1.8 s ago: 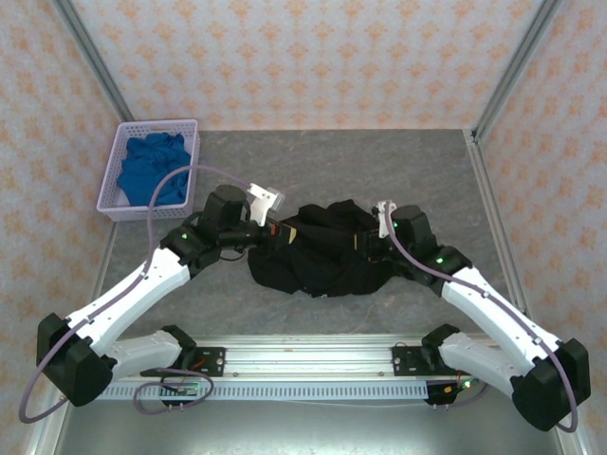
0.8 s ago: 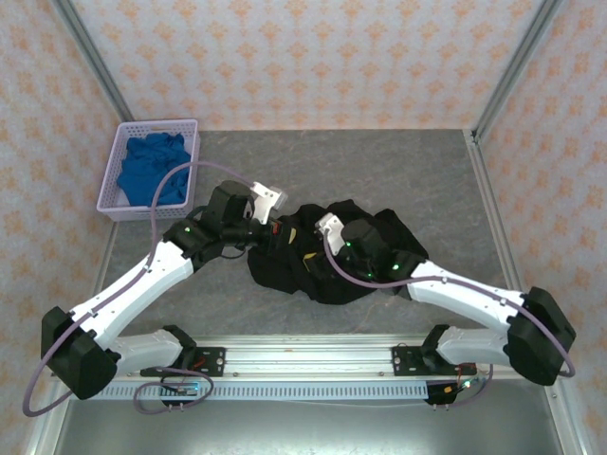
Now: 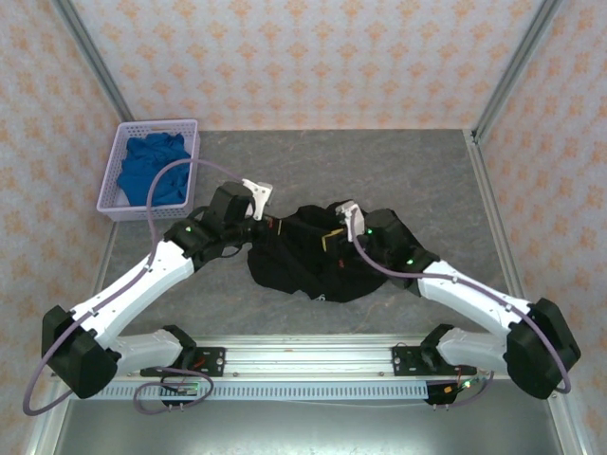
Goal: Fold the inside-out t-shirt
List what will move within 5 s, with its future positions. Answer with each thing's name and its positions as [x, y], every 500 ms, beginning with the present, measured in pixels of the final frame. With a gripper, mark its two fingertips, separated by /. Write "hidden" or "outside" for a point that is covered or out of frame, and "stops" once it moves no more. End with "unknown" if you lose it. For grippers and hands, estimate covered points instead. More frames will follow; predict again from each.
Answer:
robot's left gripper: [277, 223]/[277, 223] [279, 228]/[293, 234] [317, 238]/[322, 241] [322, 229]/[322, 229] [313, 216]/[313, 216] [311, 214]/[311, 214] [311, 214]/[311, 214] [282, 202]/[282, 202] [270, 215]/[287, 219] [311, 234]/[311, 234] [310, 222]/[310, 222]
robot's right gripper: [324, 238]/[324, 238] [326, 226]/[326, 226] [328, 224]/[328, 224] [345, 215]/[345, 215] [339, 232]/[352, 225] [318, 249]/[324, 244] [311, 242]/[318, 237] [323, 232]/[323, 232] [322, 222]/[322, 222] [326, 221]/[326, 221] [339, 230]/[350, 227]

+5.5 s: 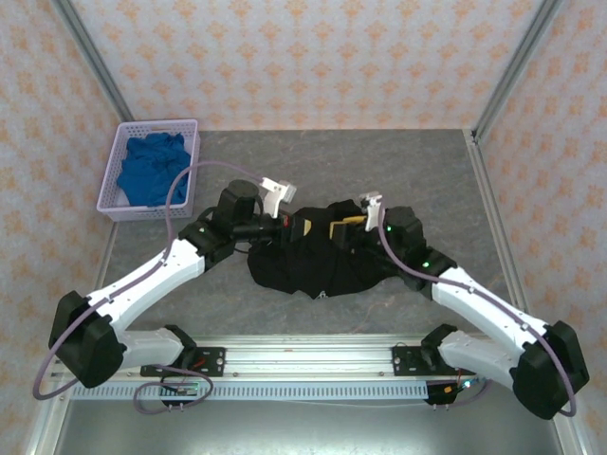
robot's left gripper: [309, 224]/[309, 224] [308, 226]/[308, 226] [304, 226]/[304, 226] [286, 230]/[299, 236] [291, 216]/[306, 224] [299, 217]/[299, 217] [301, 220]/[301, 220] [287, 220]/[287, 220] [266, 226]/[284, 233] [290, 221]/[310, 230] [312, 240]/[315, 242]
robot's right gripper: [332, 225]/[344, 222] [318, 219]/[326, 218] [319, 212]/[319, 212] [309, 210]/[309, 210] [306, 209]/[306, 209] [341, 209]/[350, 208] [325, 232]/[344, 233] [341, 209]/[341, 209] [336, 216]/[336, 216] [340, 232]/[340, 232] [343, 232]/[343, 232]

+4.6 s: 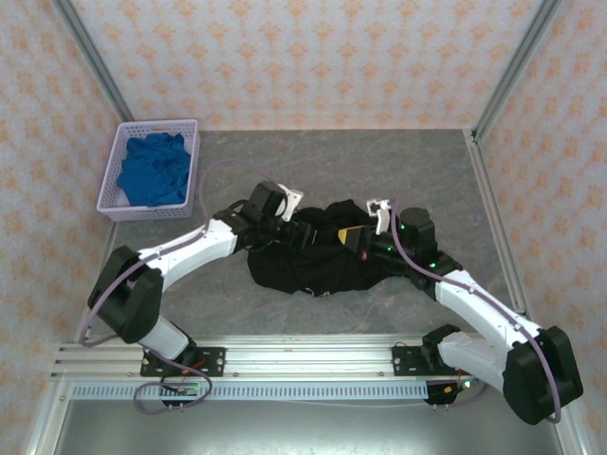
robot's left gripper: [293, 226]/[312, 235] [314, 241]/[314, 241] [304, 215]/[304, 215] [303, 216]/[303, 216] [300, 209]/[300, 209] [284, 207]/[284, 207] [290, 219]/[290, 219] [297, 222]/[297, 222] stops
robot's right gripper: [341, 233]/[341, 233] [345, 231]/[345, 231] [362, 226]/[362, 226] [360, 222]/[372, 222] [323, 249]/[337, 240] [318, 236]/[318, 236] [324, 251]/[328, 249] [314, 270]/[326, 258] [297, 274]/[304, 261] [318, 260]/[318, 260] [333, 252]/[333, 252]

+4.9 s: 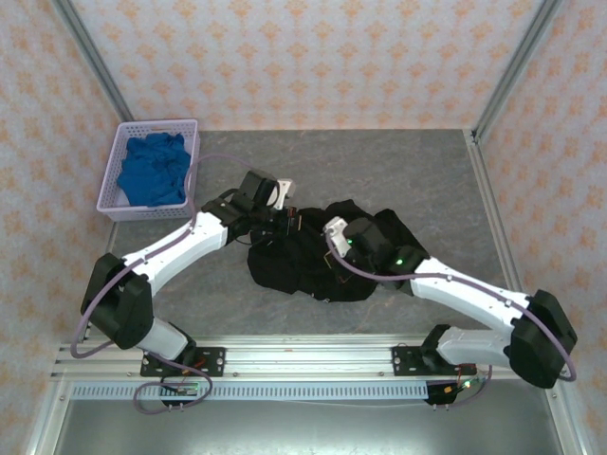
robot's left gripper: [298, 223]/[298, 223] [292, 225]/[302, 227] [278, 234]/[294, 238] [285, 227]/[300, 235] [299, 222]/[311, 231] [312, 222]/[323, 232] [312, 225]/[323, 238] [315, 215]/[325, 228] [320, 221]/[328, 231] [323, 227]/[325, 228] [305, 197]/[305, 197]
robot's right gripper: [329, 255]/[329, 255] [343, 243]/[343, 243] [358, 234]/[358, 234] [366, 229]/[366, 229] [366, 229]/[366, 229] [366, 230]/[366, 230] [366, 230]/[366, 230] [366, 230]/[366, 230] [366, 230]/[366, 230] [366, 231]/[366, 231] [362, 216]/[362, 216]

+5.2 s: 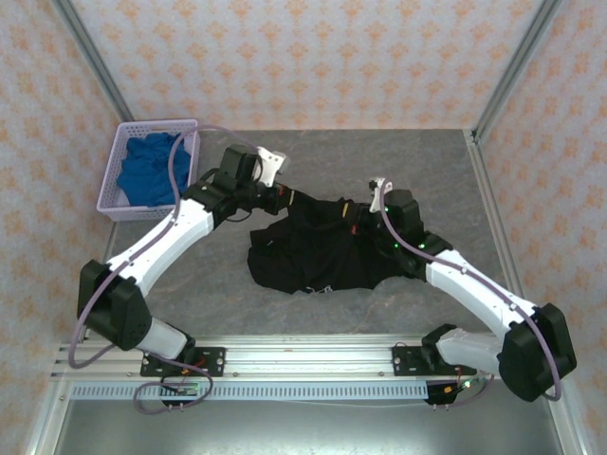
black t-shirt with floral print: [331, 245] [325, 242] [319, 240] [314, 238] [307, 235] [291, 228] [287, 237] [290, 239] [290, 239] [286, 238] [282, 237]
robot's left gripper: [292, 195]/[292, 195] [228, 187]/[228, 187] [205, 188]/[205, 188] [204, 180]/[204, 180] [186, 168]/[186, 168] [162, 154]/[162, 154] [167, 188]/[167, 188] [173, 186]/[173, 186] [175, 186]/[175, 186] [152, 182]/[152, 182] [148, 178]/[148, 178]
robot's right gripper: [348, 206]/[348, 206] [378, 196]/[396, 199] [389, 221]/[410, 227] [384, 214]/[399, 218] [412, 202]/[412, 202] [428, 212]/[428, 212] [398, 264]/[406, 269] [385, 233]/[401, 237] [380, 231]/[384, 231] [384, 223]/[384, 223] [376, 242]/[380, 244]

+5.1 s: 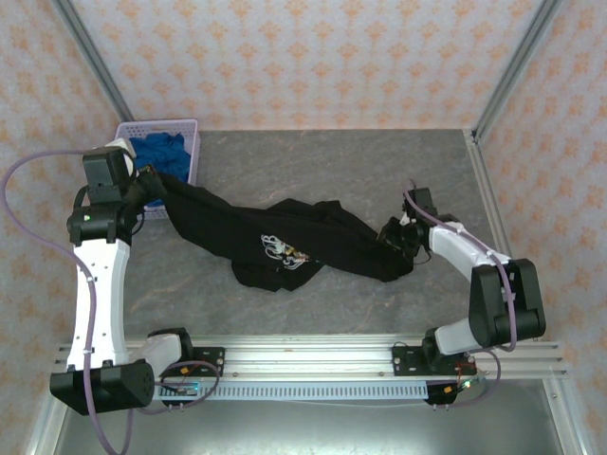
robot's left gripper: [149, 178]/[149, 178] [156, 177]/[156, 177] [158, 177]/[158, 177] [158, 176]/[158, 176] [158, 176]/[158, 176] [159, 176]/[159, 176] stops
robot's right gripper: [383, 239]/[389, 243] [374, 230]/[390, 230] [370, 236]/[387, 231] [380, 233]/[391, 229] [382, 233]/[388, 231] [382, 216]/[383, 216] [362, 252]/[363, 253] [366, 238]/[378, 239] [357, 241]/[375, 234] [361, 242]/[378, 233] [369, 241]/[381, 233]

